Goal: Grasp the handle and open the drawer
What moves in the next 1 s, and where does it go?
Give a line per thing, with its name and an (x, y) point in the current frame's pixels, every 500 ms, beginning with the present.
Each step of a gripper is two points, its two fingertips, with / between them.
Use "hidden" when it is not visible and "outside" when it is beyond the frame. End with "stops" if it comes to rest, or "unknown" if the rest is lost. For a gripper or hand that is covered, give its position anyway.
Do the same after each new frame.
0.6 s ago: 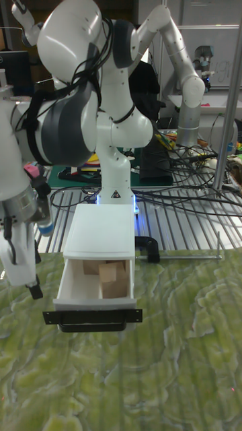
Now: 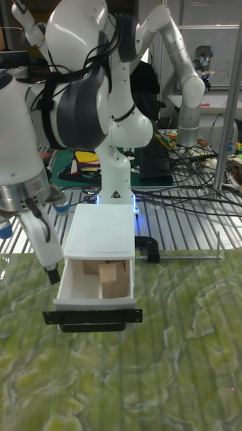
robot gripper: (55, 283)/(45, 250) (67, 273)/(47, 246) (81, 261)/(49, 241)

